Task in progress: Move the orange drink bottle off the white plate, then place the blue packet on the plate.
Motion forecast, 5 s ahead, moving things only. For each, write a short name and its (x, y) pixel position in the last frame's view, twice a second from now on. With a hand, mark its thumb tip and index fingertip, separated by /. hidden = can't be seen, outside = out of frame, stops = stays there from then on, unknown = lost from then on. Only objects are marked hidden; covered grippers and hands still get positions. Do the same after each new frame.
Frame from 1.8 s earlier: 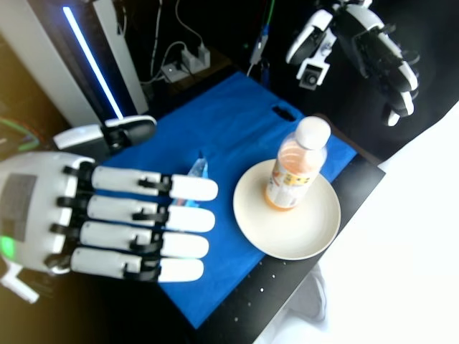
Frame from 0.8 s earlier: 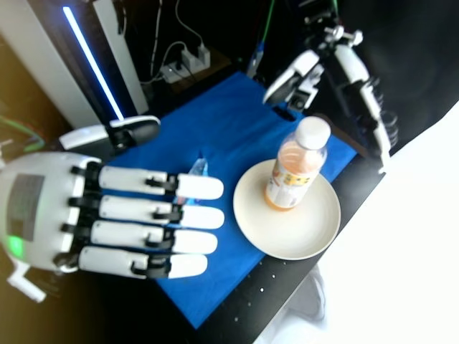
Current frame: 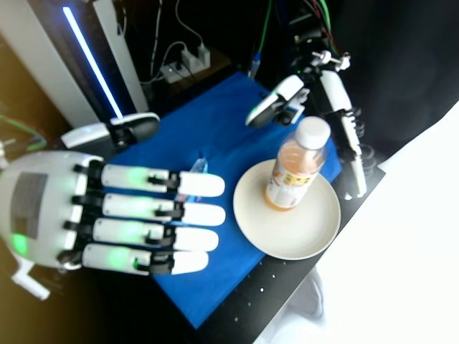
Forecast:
orange drink bottle: (296, 166) (292, 165) (288, 164) (290, 158) (293, 152) (295, 145) (280, 112) (265, 79) (253, 75) (243, 90) (249, 94)
left robot hand: (158, 122)/(224, 186) (159, 120)/(223, 181) (160, 119)/(222, 176) (160, 119)/(222, 175) (161, 119)/(221, 175) (161, 119)/(221, 174) (162, 118)/(222, 174) (163, 118)/(223, 175) (164, 117)/(224, 176) (165, 116)/(224, 179) (166, 115)/(227, 177)
right robot hand: (249, 123)/(361, 193) (249, 138)/(342, 201) (250, 153)/(324, 209) (252, 150)/(315, 196) (254, 147)/(306, 183) (256, 144)/(298, 171) (241, 110)/(276, 128) (227, 76)/(254, 85) (217, 71)/(239, 80) (209, 85)/(229, 101) (216, 88)/(237, 110)

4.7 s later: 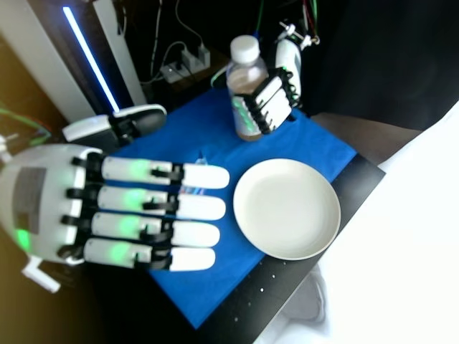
orange drink bottle: (247, 90) (250, 97) (251, 94) (247, 89) (242, 89) (234, 93) (226, 92) (222, 89) stops
left robot hand: (166, 115)/(228, 177) (166, 115)/(226, 176) (165, 115)/(225, 177) (166, 115)/(226, 176) (167, 115)/(226, 176) (167, 115)/(226, 176) (166, 116)/(226, 170) (167, 125)/(231, 172) (183, 130)/(264, 155) (195, 120)/(271, 117) (178, 129)/(258, 134)
right robot hand: (213, 84)/(235, 101) (218, 92)/(239, 117) (218, 89)/(243, 116) (215, 80)/(239, 112) (212, 71)/(253, 116) (212, 59)/(259, 108) (221, 47)/(247, 73) (245, 47)/(244, 34) (247, 24)/(315, 50) (272, 39)/(360, 64) (288, 42)/(388, 61)

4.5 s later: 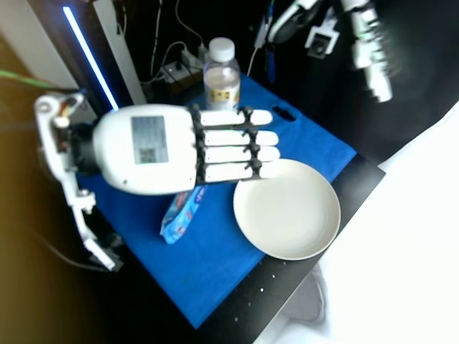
blue packet: (186, 201) (186, 201) (186, 201) (186, 201) (186, 201) (184, 200) (174, 199) (207, 197) (233, 205) (263, 201) (282, 198)
left robot hand: (195, 120)/(271, 117) (178, 129)/(258, 134) (161, 138)/(244, 152) (146, 147)/(232, 170) (147, 169)/(222, 193) (166, 181)/(205, 193) (165, 181)/(194, 191) (196, 174)/(228, 182) (223, 179)/(255, 187) (255, 173)/(287, 183) (265, 161)/(308, 169)
right robot hand: (272, 39)/(360, 64) (288, 42)/(388, 61) (305, 44)/(416, 58) (314, 45)/(438, 56) (302, 42)/(428, 54) (293, 39)/(414, 44) (285, 40)/(404, 54) (280, 41)/(397, 58) (275, 46)/(383, 61) (267, 42)/(374, 54) (261, 41)/(368, 54)

